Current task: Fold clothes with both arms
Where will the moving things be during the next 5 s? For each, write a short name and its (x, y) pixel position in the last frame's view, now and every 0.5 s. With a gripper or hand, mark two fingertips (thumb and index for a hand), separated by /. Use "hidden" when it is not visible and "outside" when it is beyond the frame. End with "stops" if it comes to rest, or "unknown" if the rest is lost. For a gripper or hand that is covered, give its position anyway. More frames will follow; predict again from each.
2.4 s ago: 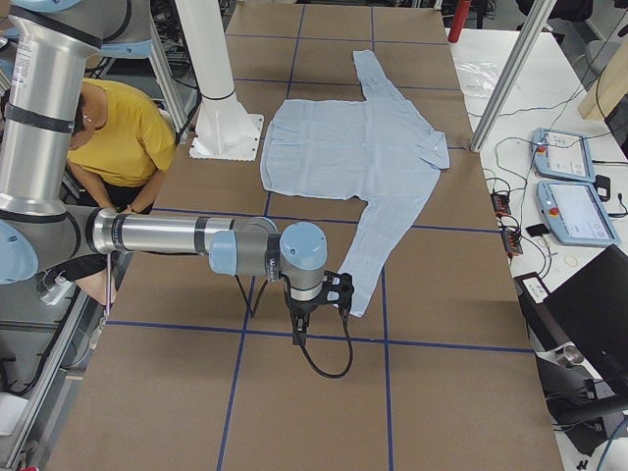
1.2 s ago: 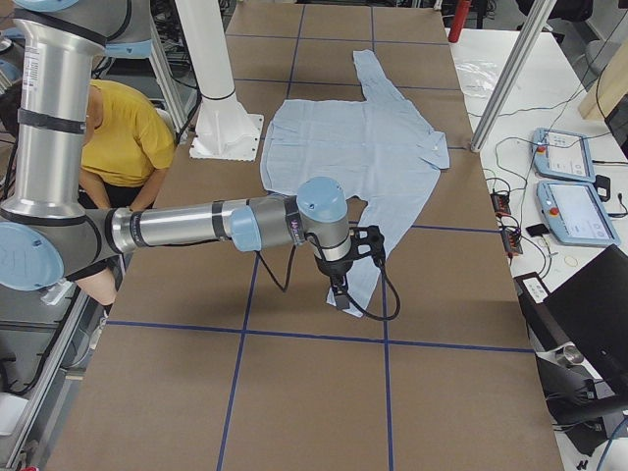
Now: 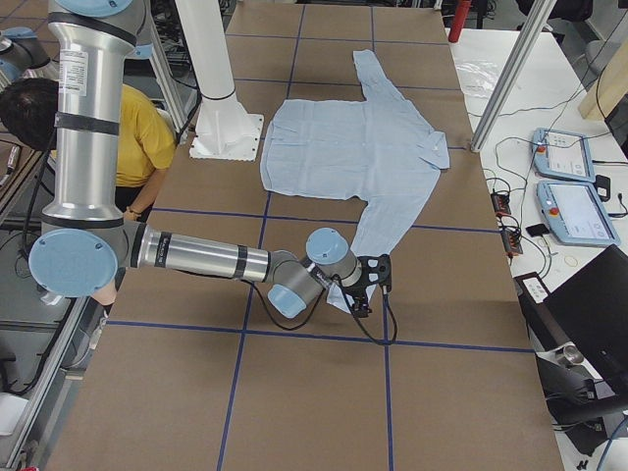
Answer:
robot's right gripper: (367, 284)/(367, 311) (357, 290)/(355, 310) (351, 295)/(350, 314) (351, 301)/(350, 311) (352, 305)/(352, 306) (352, 305)/(352, 308) (355, 302)/(354, 319) (356, 303)/(355, 316) (356, 305)/(355, 315) (356, 308)/(355, 310) (366, 290)/(366, 290)

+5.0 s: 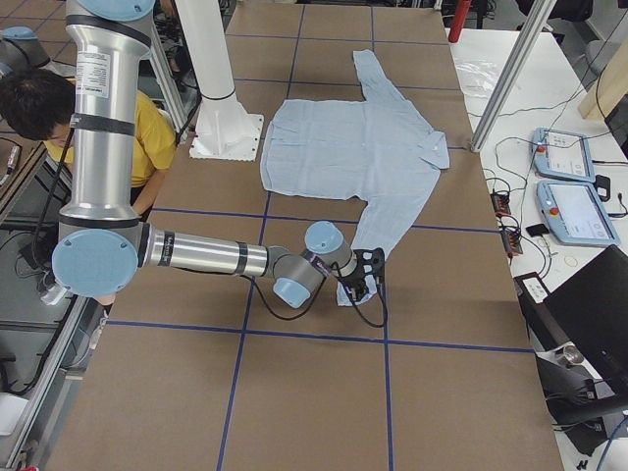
light blue shirt: (360, 163) (360, 159) (359, 154) (358, 150) (356, 146) stops
robot's left gripper: outside outside outside outside outside outside outside outside (369, 11)/(363, 18) (363, 30)/(359, 36) (360, 42)/(356, 48)
robot's right gripper: (365, 292)/(365, 292) (385, 229)/(385, 229) (396, 151)/(396, 151) (388, 117)/(388, 117) (383, 103)/(383, 103) (379, 97)/(378, 99) (391, 86)/(388, 100) (419, 115)/(418, 134) (417, 165)/(423, 189) (403, 194)/(409, 220) (399, 198)/(404, 225)

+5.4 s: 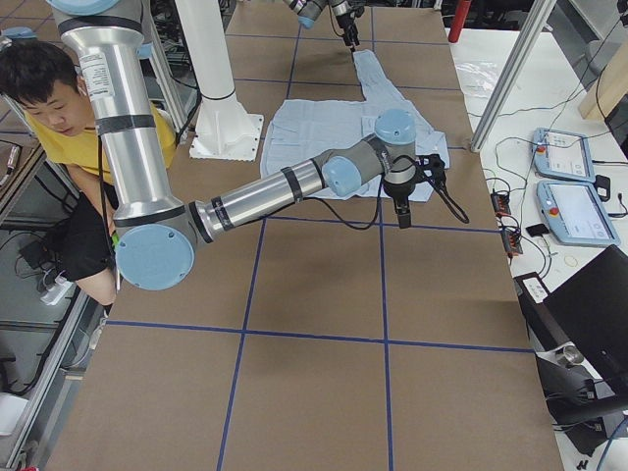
robot's left gripper: (358, 47)/(353, 53) (357, 48)/(353, 54) (357, 50)/(353, 55) (358, 51)/(355, 56) (357, 51)/(354, 56) (357, 53)/(355, 56) (355, 55)/(355, 55) (370, 46)/(370, 46) (394, 57)/(394, 57) (386, 102)/(386, 102) (363, 140)/(363, 140)

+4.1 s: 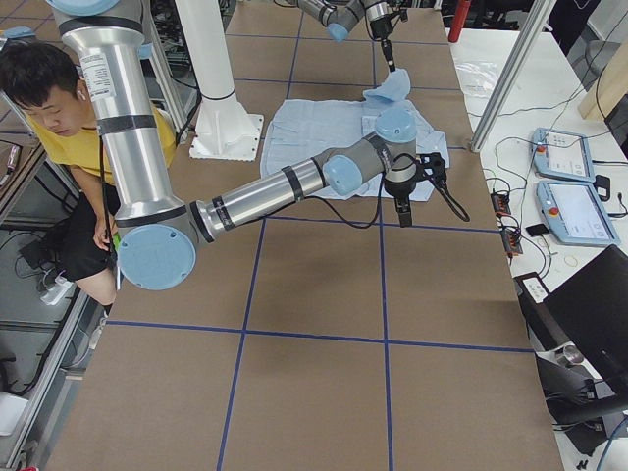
robot's left gripper: (393, 71)/(393, 71) (379, 115)/(379, 115) (358, 148)/(358, 148) (353, 150)/(350, 155) (368, 121)/(360, 128) (382, 85)/(371, 92) (384, 76)/(372, 83) stops
robot's right gripper: (399, 198)/(404, 225) (399, 198)/(405, 225) (400, 197)/(405, 224) (400, 192)/(404, 219) (388, 163)/(389, 186) (390, 145)/(392, 162) (393, 138)/(395, 149) (375, 143)/(378, 151) (368, 150)/(372, 156) (368, 156)/(373, 160) (383, 180)/(393, 182)

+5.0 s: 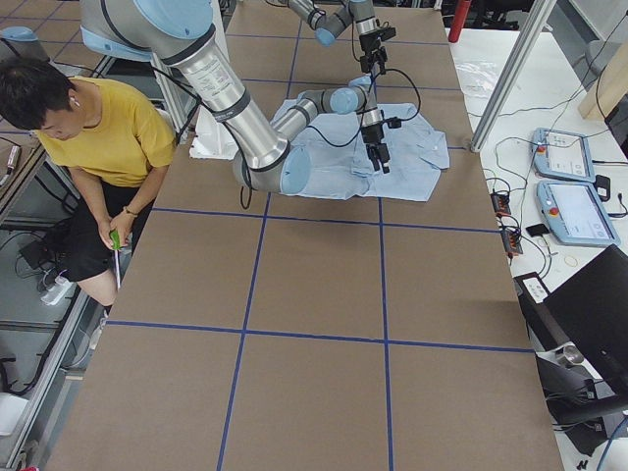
robot's left gripper: (383, 76)/(371, 83) (382, 75)/(371, 81) (365, 70)/(357, 74) (333, 74)/(328, 79) (309, 86)/(306, 93) (298, 90)/(295, 99) (296, 92)/(294, 101) (292, 97)/(290, 104) (289, 100)/(287, 105) (288, 103)/(287, 103) (290, 101)/(290, 101)
robot's right gripper: (382, 179)/(392, 181) (387, 174)/(399, 182) (367, 149)/(371, 165) (348, 146)/(346, 167) (324, 172)/(319, 194) (314, 174)/(309, 196) (312, 174)/(307, 195) (312, 174)/(307, 195) (311, 174)/(306, 196) (310, 175)/(305, 196) (304, 176)/(299, 197)

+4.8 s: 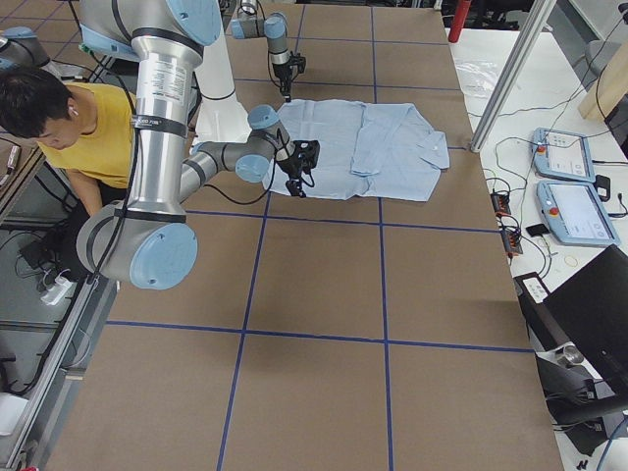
light blue shirt: (354, 150) (354, 150) (354, 150) (354, 150) (354, 150) (354, 150) (347, 146) (341, 142) (334, 137) (339, 141) (344, 145)
green-handled reacher stick: hidden hidden hidden hidden hidden (107, 265) (105, 267) (104, 269) (102, 271) (99, 277) (96, 284)
hand on the left: outside outside outside outside outside (106, 232)/(102, 238) (107, 234)/(101, 241) (107, 237)/(100, 245) (108, 239)/(99, 248) (106, 243)/(97, 255) (104, 248)/(94, 263)
robot's left gripper: (290, 102)/(290, 102) (292, 100)/(292, 100) (294, 100)/(294, 100) (294, 100)/(294, 100) (295, 100)/(295, 100) (295, 100)/(295, 100) (295, 100)/(295, 100) (292, 93)/(292, 93) (276, 53)/(276, 54) (292, 50)/(292, 50) (328, 64)/(328, 64)
robot's right gripper: (307, 175)/(303, 196) (294, 177)/(288, 197) (283, 180)/(279, 197) (280, 184)/(277, 198) (279, 183)/(277, 193) (276, 186)/(273, 194) (274, 188)/(274, 189) (268, 171)/(268, 171) (253, 137)/(253, 137) (270, 128)/(270, 128) (315, 123)/(315, 123)

